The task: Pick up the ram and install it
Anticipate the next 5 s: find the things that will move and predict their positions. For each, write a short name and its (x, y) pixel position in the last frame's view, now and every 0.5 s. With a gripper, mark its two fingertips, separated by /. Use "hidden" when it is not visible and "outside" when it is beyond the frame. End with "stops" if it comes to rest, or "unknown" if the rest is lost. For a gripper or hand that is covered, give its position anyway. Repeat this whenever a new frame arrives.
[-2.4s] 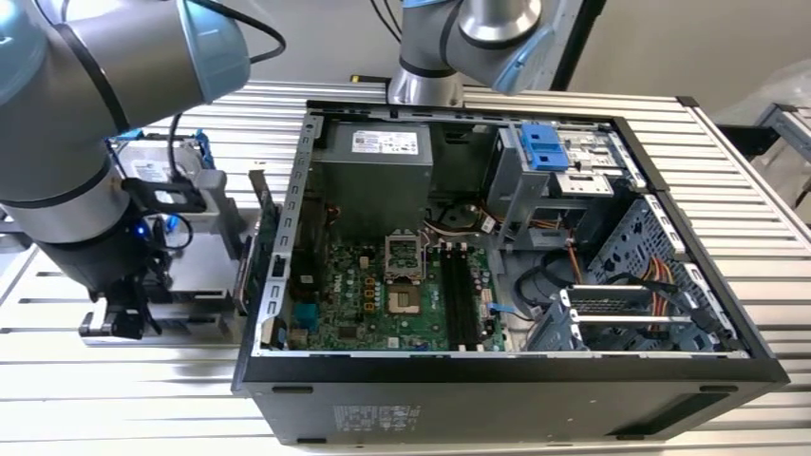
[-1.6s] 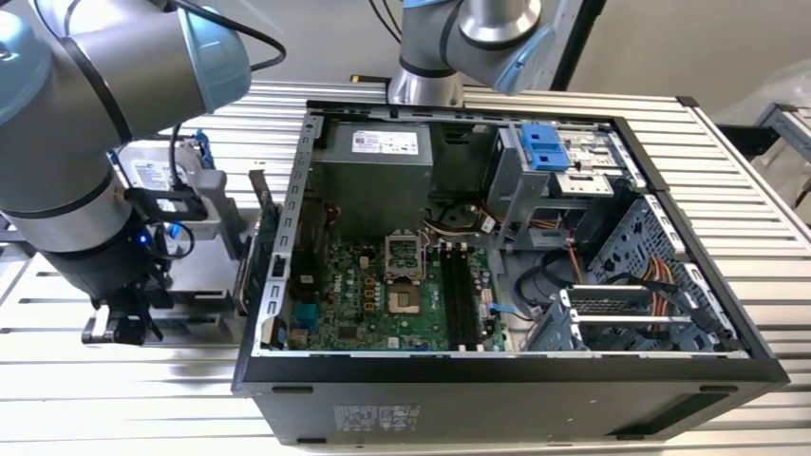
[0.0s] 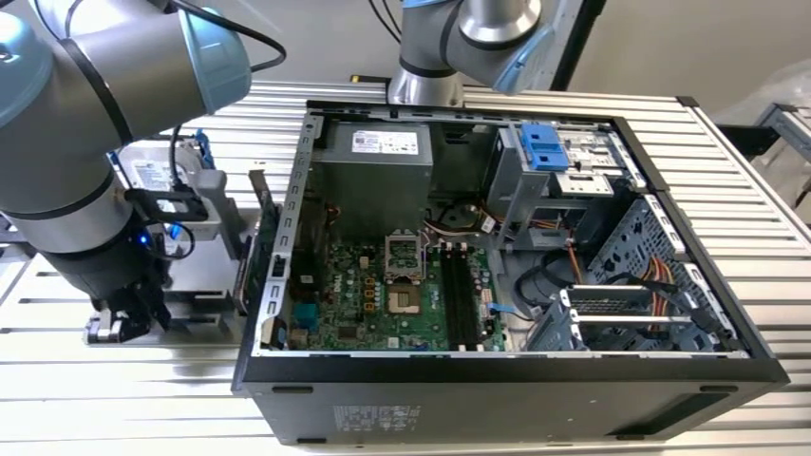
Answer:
RAM stick: (160, 320) (160, 320) (160, 320) (159, 320) (158, 320) (156, 318) (153, 315) (152, 313) stops
gripper: (158, 324)/(158, 324) (158, 324)/(158, 324) (158, 324)/(158, 324) (158, 324)/(158, 324) (156, 322)/(156, 322) (154, 319)/(154, 319) (152, 317)/(152, 317) (150, 314)/(150, 314) stops

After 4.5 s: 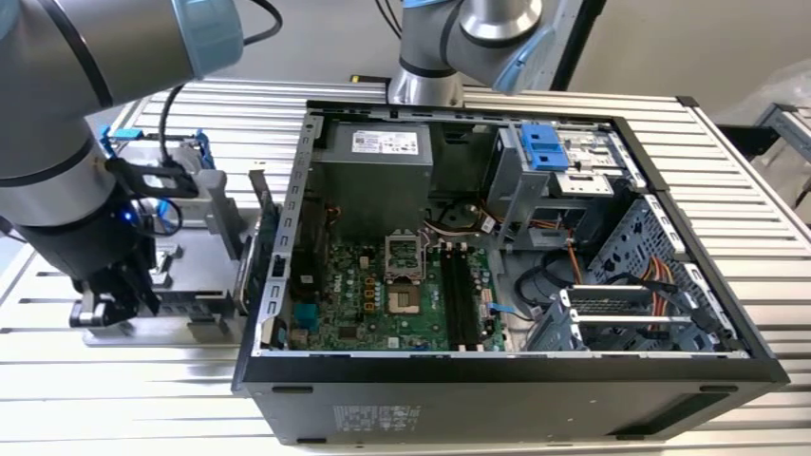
RAM stick: (148, 309) (147, 308) (146, 307) (144, 305) (143, 303) (141, 301) (139, 299) (137, 296) (134, 293) stops
gripper: (147, 310)/(147, 310) (146, 309)/(146, 309) (145, 307)/(145, 307) (144, 305)/(144, 305) (142, 303)/(142, 303) (140, 301)/(140, 301) (138, 298)/(138, 298) (136, 295)/(136, 295) (133, 292)/(133, 292) stops

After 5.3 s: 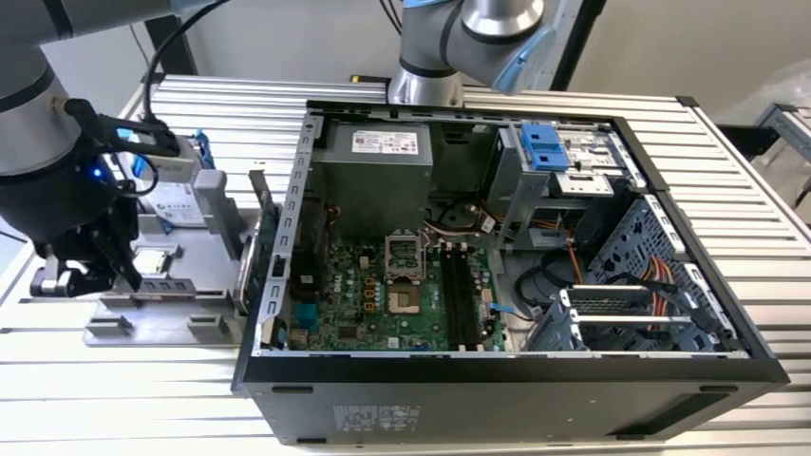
RAM stick: (129, 286) (127, 284) (126, 282) (124, 279) (122, 277) (121, 275) (119, 272) (117, 269) (115, 265) (112, 262) (110, 258)
gripper: (128, 285)/(128, 285) (126, 283)/(126, 283) (124, 280)/(124, 280) (123, 278)/(123, 278) (121, 276)/(121, 276) (120, 275)/(120, 275) (118, 271)/(118, 271) (116, 268)/(116, 268) (113, 264)/(113, 264) (110, 261)/(110, 261) (107, 258)/(107, 258)

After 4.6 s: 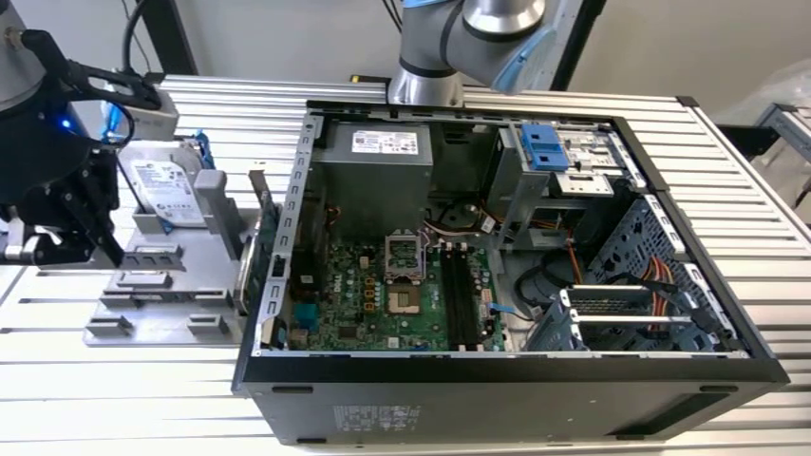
RAM stick: (112, 261) (109, 258) (106, 255) (104, 251) (100, 247) (96, 243) (93, 239) (90, 234) (86, 229) (83, 226) (82, 223)
gripper: (109, 260)/(109, 260) (107, 257)/(107, 257) (104, 253)/(104, 253) (101, 250)/(101, 250) (99, 246)/(99, 246) (95, 242)/(95, 242) (92, 237)/(92, 237) (88, 232)/(88, 232) (84, 227)/(84, 227) (81, 223)/(81, 223) (79, 221)/(79, 221)

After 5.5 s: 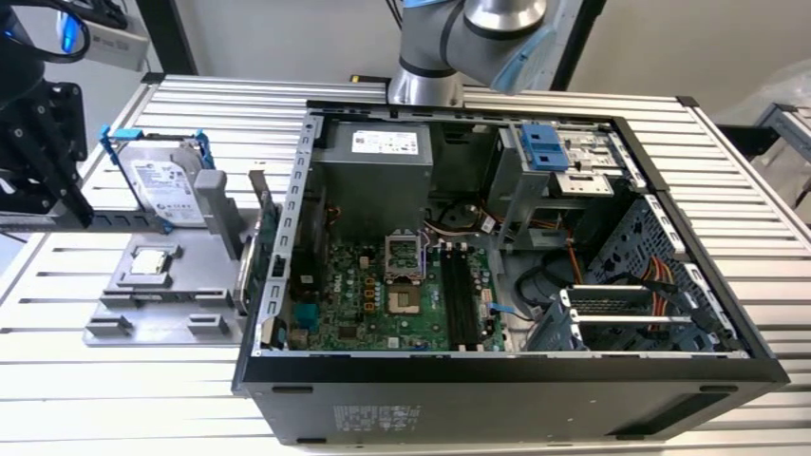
RAM stick: (81, 222) (81, 222) (84, 222) (90, 222) (98, 222) (105, 221) (108, 219) (109, 218) (115, 218) (122, 218) (129, 217)
gripper: (78, 219)/(78, 219) (77, 219)/(77, 219) (81, 219)/(81, 219) (90, 219)/(90, 219) (100, 219)/(100, 219) (107, 219)/(107, 219) (108, 217)/(108, 217) (109, 215)/(109, 215) (116, 215)/(116, 215) (123, 215)/(123, 215) (131, 215)/(131, 215)

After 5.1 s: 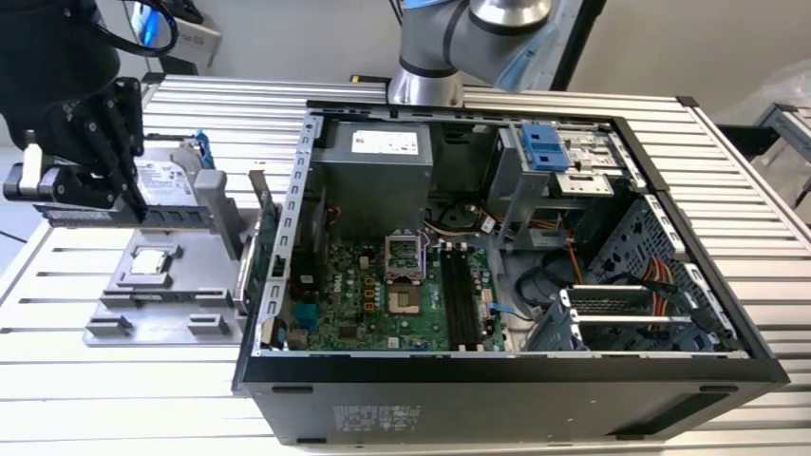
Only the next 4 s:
RAM stick: (130, 217) (135, 217) (140, 217) (145, 217) (150, 218) (155, 218) (161, 218) (166, 218) (170, 218)
gripper: (132, 215)/(132, 215) (137, 215)/(137, 215) (142, 215)/(142, 215) (146, 215)/(146, 215) (152, 215)/(152, 215) (157, 215)/(157, 215) (164, 215)/(164, 215) (170, 215)/(170, 215) (176, 215)/(176, 215)

